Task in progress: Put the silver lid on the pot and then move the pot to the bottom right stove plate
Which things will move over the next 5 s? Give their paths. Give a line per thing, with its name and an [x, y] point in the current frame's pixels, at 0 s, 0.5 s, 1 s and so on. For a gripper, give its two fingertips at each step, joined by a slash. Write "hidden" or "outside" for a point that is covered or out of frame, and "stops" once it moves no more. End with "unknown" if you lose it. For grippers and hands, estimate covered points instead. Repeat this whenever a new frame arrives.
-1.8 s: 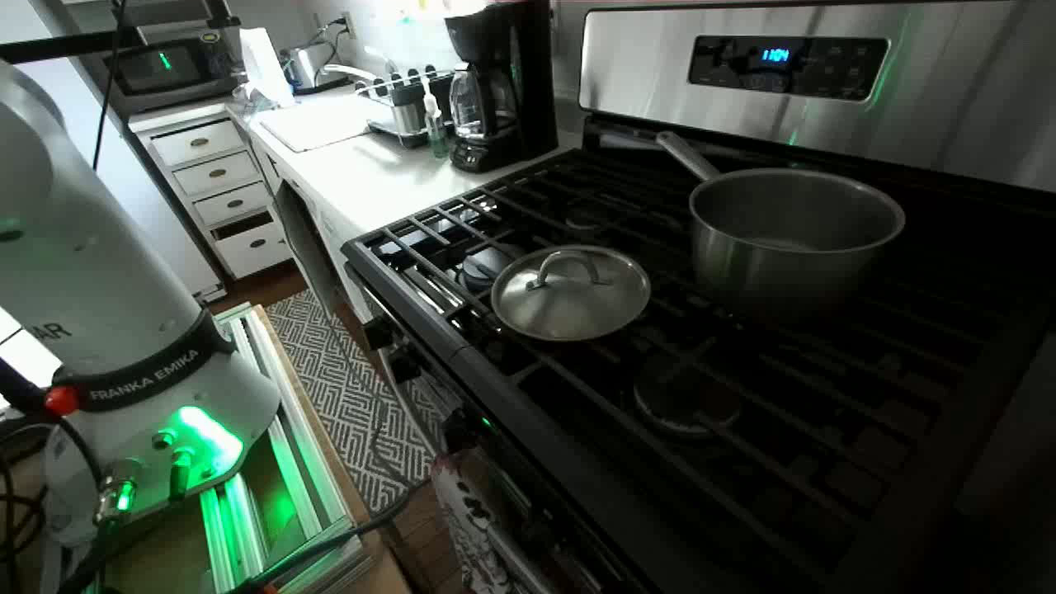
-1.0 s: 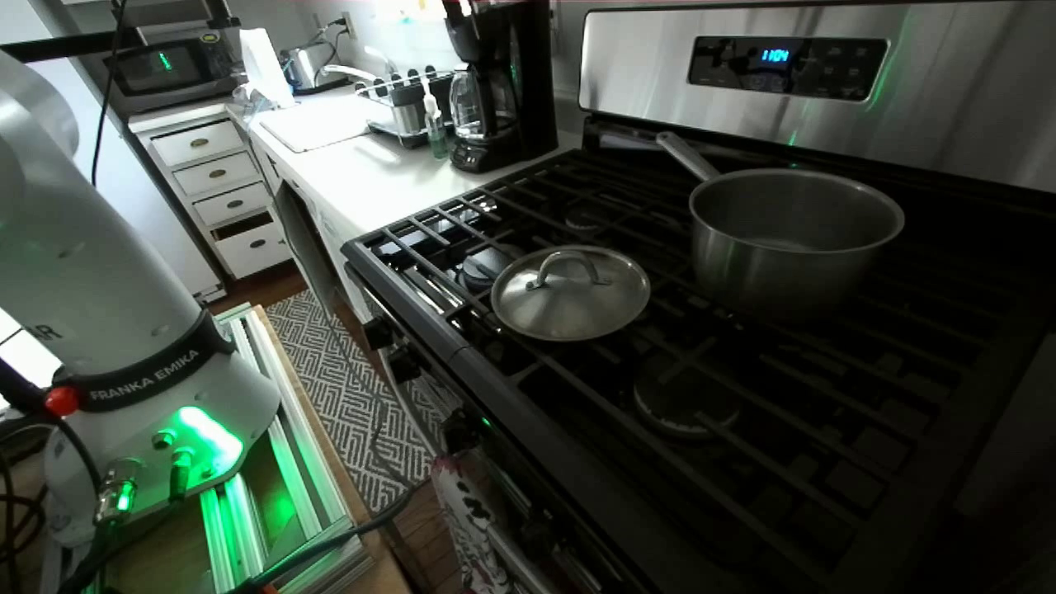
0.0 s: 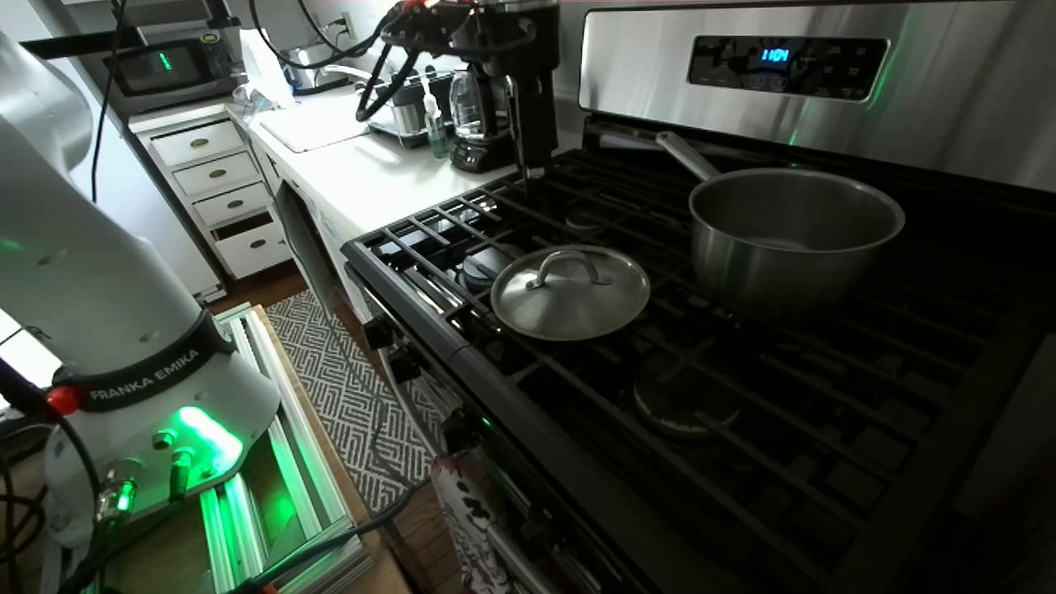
silver lid: [571, 292] [571, 292] [571, 292] [571, 292] [572, 292] [573, 292] [577, 269] [585, 200] [629, 137] [666, 131] [702, 134]
gripper: [537, 198]/[528, 171] [539, 213]/[532, 184] [544, 263]/[538, 231] [557, 290]/[551, 257] [562, 293]/[558, 276] [565, 284]/[564, 281] [572, 264]/[571, 261] [579, 189]/[577, 186] [617, 124]/[616, 121] [654, 111]/[653, 109] [680, 124]/[678, 122]

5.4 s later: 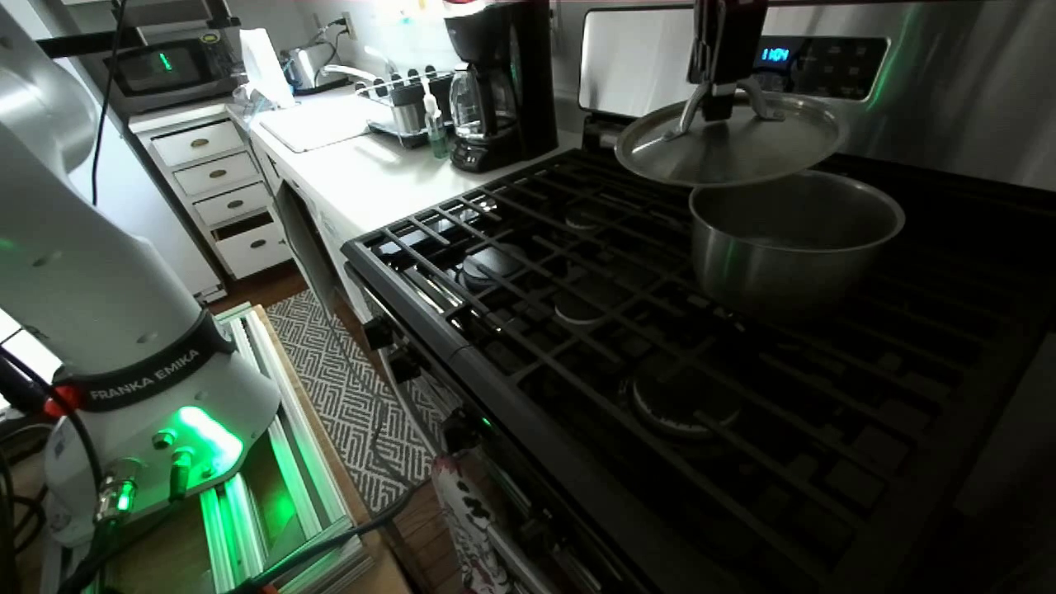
silver lid: [731, 137] [755, 154] [779, 171] [799, 187] [800, 196] [799, 201] stops
gripper: [720, 124]/[718, 122] [762, 144]/[759, 142] [781, 166]/[779, 164] [793, 175]/[791, 172] [797, 188]/[795, 185] [791, 191]/[789, 188] [791, 191]/[789, 188] [796, 192]/[793, 190] [787, 196]/[784, 194] [789, 198]/[783, 191] [805, 159]/[785, 142]

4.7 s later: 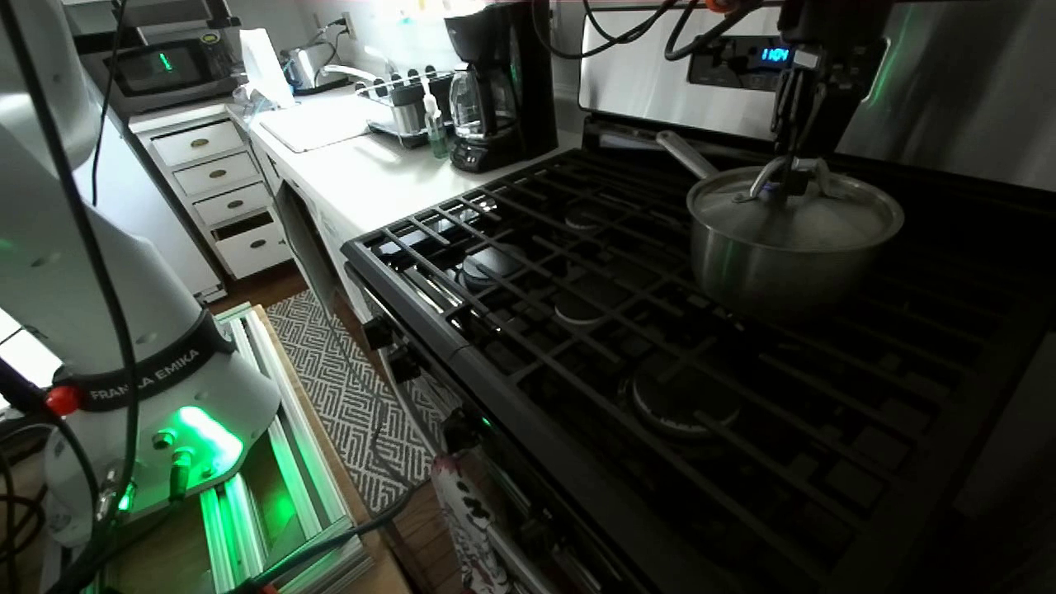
silver lid: [795, 206] [795, 206] [795, 206] [795, 206] [795, 206] [795, 206] [795, 206] [795, 206] [797, 206] [810, 201] [823, 196]
steel pot with long handle: [789, 236] [789, 236] [789, 236] [789, 236] [789, 236] [789, 236] [789, 236] [789, 236] [790, 235] [801, 230] [811, 225]
gripper: [793, 196]/[782, 185] [798, 132]/[776, 114] [722, 130]/[725, 110] [721, 132]/[724, 112] [663, 146]/[678, 126] [663, 160]/[686, 135] [679, 180]/[707, 152] [694, 186]/[721, 158] [702, 187]/[719, 172] stops

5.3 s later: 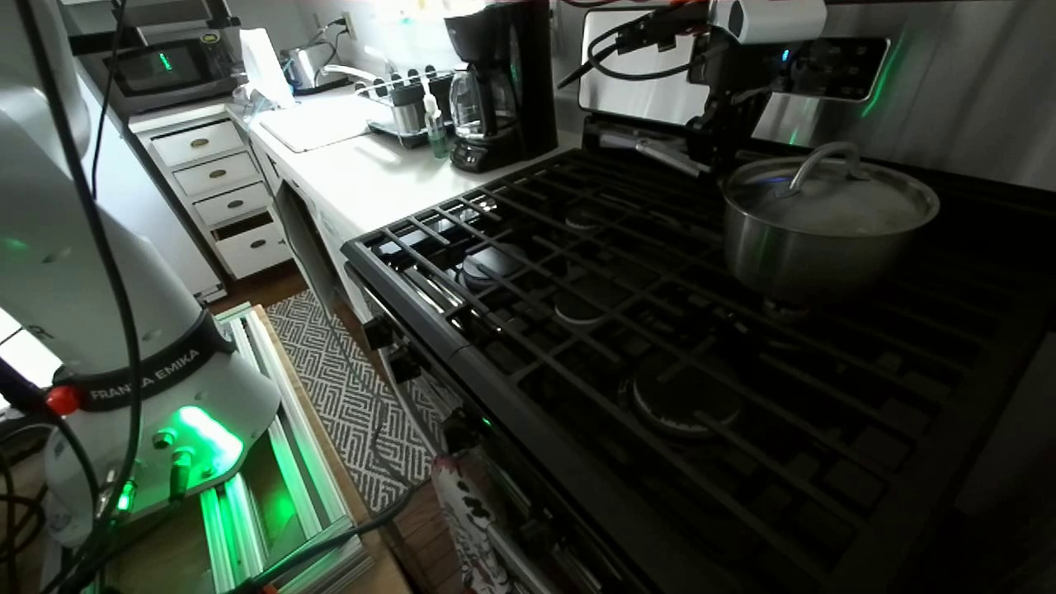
silver lid: [830, 193] [829, 193] [821, 199] [801, 216] [770, 232] [748, 257] [727, 275] [708, 284] [700, 289] [698, 295] [695, 298]
steel pot with long handle: [817, 223] [816, 223] [808, 228] [790, 244] [759, 261] [739, 284] [719, 301] [701, 310] [694, 315] [691, 320] [688, 323]
gripper: [707, 189]/[719, 181] [707, 189]/[719, 181] [699, 192]/[712, 184] [679, 202]/[694, 195] [655, 212]/[672, 205] [639, 224]/[658, 217] [626, 237]/[647, 230] [609, 240]/[630, 233] [608, 243]/[629, 236] [600, 248]/[621, 241] [599, 251]/[620, 243]

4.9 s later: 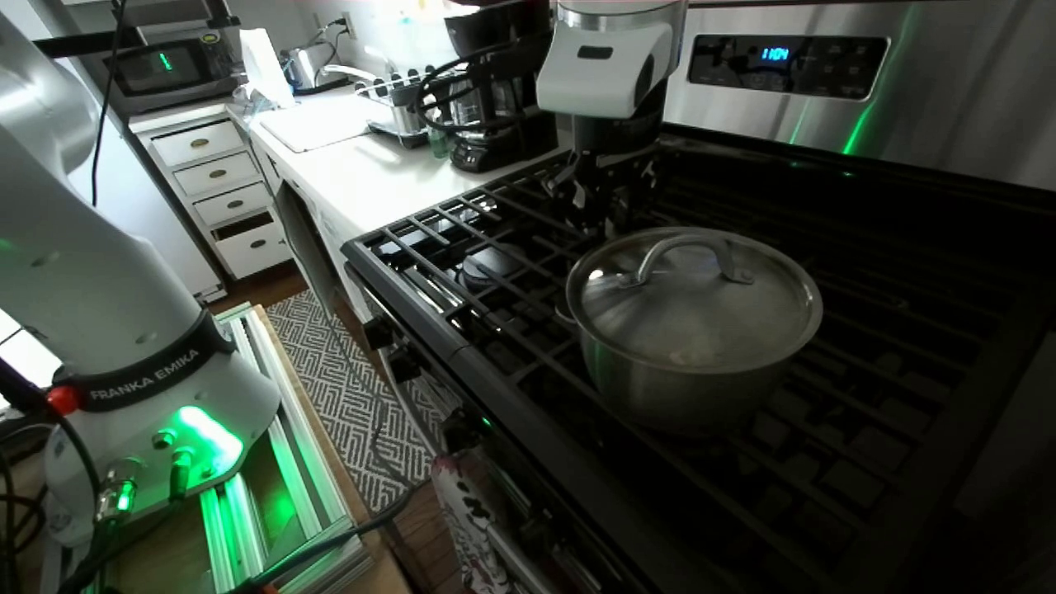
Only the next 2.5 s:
gripper: [599, 251]/[620, 243] [589, 251]/[633, 235] [577, 222]/[651, 191] [613, 151]/[689, 112] [619, 84]/[701, 58] [606, 55]/[689, 46]

